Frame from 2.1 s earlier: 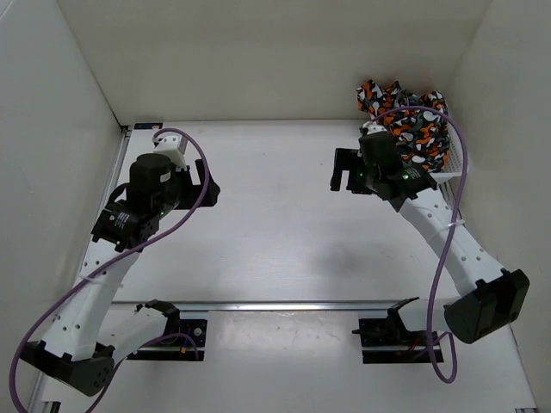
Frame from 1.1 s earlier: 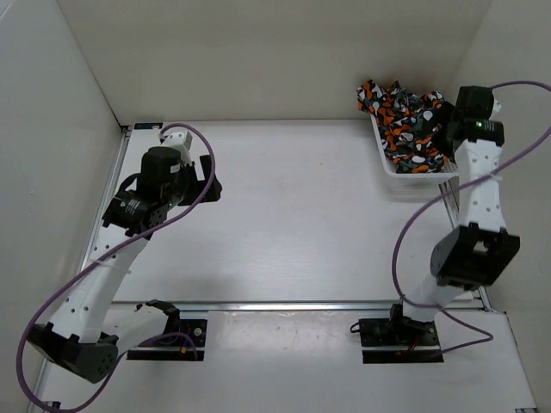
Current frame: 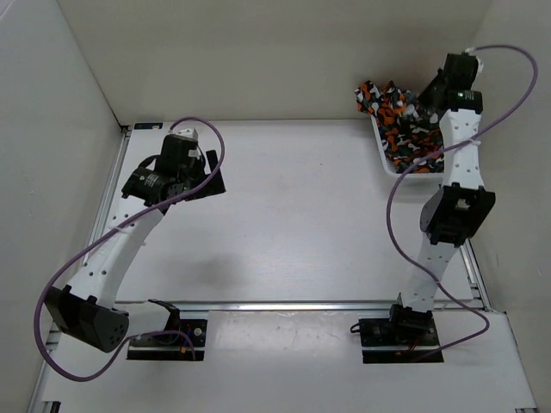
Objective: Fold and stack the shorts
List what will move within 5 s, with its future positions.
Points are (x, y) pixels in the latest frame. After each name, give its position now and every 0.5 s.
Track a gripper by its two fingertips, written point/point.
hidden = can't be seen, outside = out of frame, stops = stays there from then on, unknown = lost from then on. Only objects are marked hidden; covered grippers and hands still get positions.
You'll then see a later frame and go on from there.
orange camouflage shorts: (405, 127) (362, 144) (338, 196) (338, 196) (338, 196) (339, 196) (340, 195) (330, 183) (286, 128) (281, 180) (281, 191)
robot's left gripper: (192, 192)/(222, 185) (152, 153)/(182, 138) (171, 184)/(190, 176) (235, 231)/(261, 223) (264, 225)/(264, 225) (263, 221)/(263, 221) (256, 233)/(283, 232) (264, 229)/(264, 229) (196, 124)/(196, 124) (200, 211)/(201, 211) (182, 233)/(206, 220)
robot's right gripper: (421, 101)/(421, 101) (334, 107)/(334, 107) (299, 196)/(318, 194) (384, 177)/(413, 192) (386, 163)/(405, 172) (398, 166)/(398, 166) (400, 160)/(400, 160) (395, 162)/(395, 162) (371, 97)/(371, 97) (382, 188)/(384, 189) (316, 193)/(337, 197)

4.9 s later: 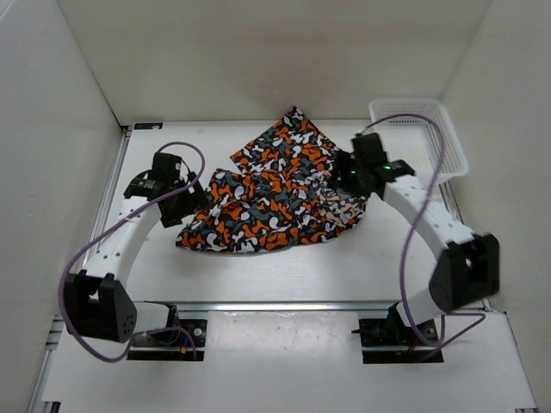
orange camouflage shorts: (281, 191) (281, 191) (279, 187) (283, 183) (285, 183) (286, 177) (276, 133) (266, 161) (294, 185) stops
robot's left gripper: (182, 221)/(207, 209) (194, 250)/(205, 241) (202, 213)/(202, 213) (192, 233)/(215, 218) (198, 256)/(217, 242) (213, 238)/(213, 238) (182, 96)/(182, 96) (184, 213)/(203, 199) (195, 232)/(196, 231) (208, 237)/(229, 226) (230, 223)/(230, 223)
robot's right gripper: (328, 186)/(349, 191) (306, 208)/(314, 210) (306, 167)/(306, 167) (323, 176)/(323, 176) (328, 184)/(328, 184) (333, 188)/(333, 188) (341, 85)/(341, 85) (342, 191)/(364, 197) (360, 238)/(362, 239) (361, 239)/(371, 248) (361, 227)/(378, 243)

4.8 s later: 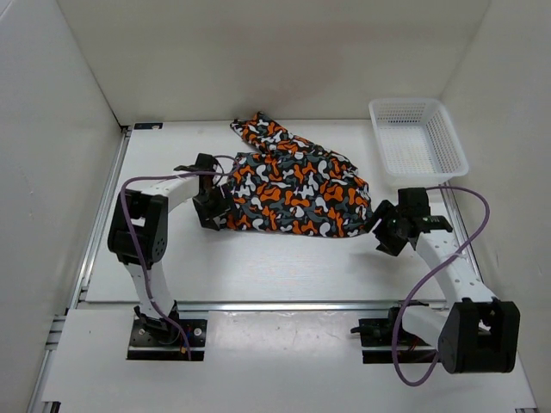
orange camouflage shorts: (294, 185) (293, 183) (290, 174) (287, 148) (281, 178) (277, 225) (280, 219) (268, 201) (271, 208) (276, 218) (277, 221)
robot's left gripper: (219, 228)/(237, 220) (228, 216)/(228, 216) (227, 216)/(227, 216) (193, 117)/(193, 117) (125, 140)/(125, 140) (152, 129)/(152, 129) (202, 136)/(202, 136) (191, 131)/(191, 131) (195, 187)/(195, 187) (198, 246)/(225, 236) (222, 217)/(222, 217)
robot's right gripper: (360, 231)/(377, 246) (361, 223)/(374, 235) (360, 219)/(360, 219) (392, 136)/(392, 136) (427, 153)/(427, 153) (412, 160)/(412, 160) (362, 162)/(362, 162) (343, 143)/(343, 143) (358, 179)/(358, 179) (367, 198)/(381, 205) (351, 188)/(351, 188)

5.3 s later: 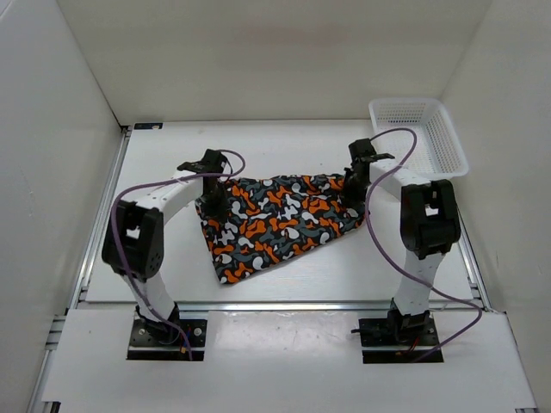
orange camouflage shorts: (277, 221) (275, 225) (273, 230) (273, 229) (276, 227) (292, 219) (272, 229) (265, 231) (261, 228) stops
robot's left gripper: (225, 221)/(225, 221) (221, 215)/(221, 215) (203, 207)/(228, 198) (189, 235)/(207, 225) (207, 231)/(207, 231) (228, 234)/(228, 234) (228, 234)/(228, 234) (221, 226)/(225, 225) (200, 220)/(214, 213) (218, 216)/(236, 209) (250, 220)/(250, 220)
robot's right gripper: (343, 205)/(343, 205) (336, 230)/(338, 230) (346, 209)/(372, 215) (342, 223)/(356, 226) (350, 222)/(350, 222) (341, 179)/(341, 179) (261, 202)/(261, 202) (248, 206)/(249, 206) (235, 215)/(257, 210) (284, 217)/(303, 216) (304, 207)/(326, 208)

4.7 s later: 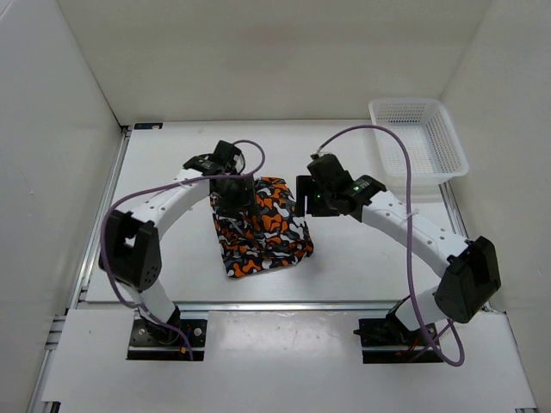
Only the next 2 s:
robot's left gripper: (241, 218)/(258, 213) (238, 206)/(238, 206) (209, 227)/(231, 221) (224, 228)/(224, 228) (202, 185)/(229, 179)
robot's right gripper: (295, 211)/(317, 211) (313, 206)/(334, 207) (315, 213)/(327, 213) (283, 247)/(283, 247) (299, 194)/(330, 195)

